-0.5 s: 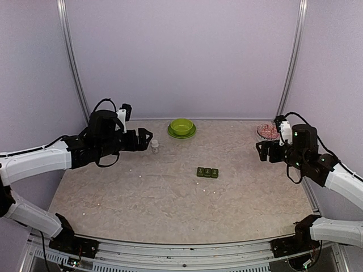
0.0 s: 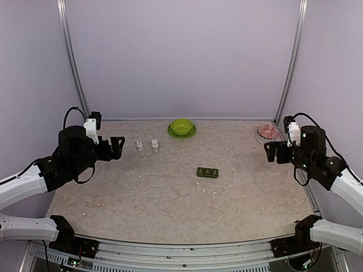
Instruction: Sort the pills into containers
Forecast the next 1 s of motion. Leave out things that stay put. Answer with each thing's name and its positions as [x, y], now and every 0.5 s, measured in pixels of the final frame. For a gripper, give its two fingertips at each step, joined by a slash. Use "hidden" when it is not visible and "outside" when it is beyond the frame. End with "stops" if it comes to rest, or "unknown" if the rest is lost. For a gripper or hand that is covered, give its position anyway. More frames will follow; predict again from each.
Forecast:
robot's left gripper: [102, 138]/[124, 139] [85, 136]/[106, 134] [86, 137]/[107, 135]
robot's right gripper: [265, 145]/[286, 143] [275, 142]/[295, 142] [278, 140]/[298, 140]

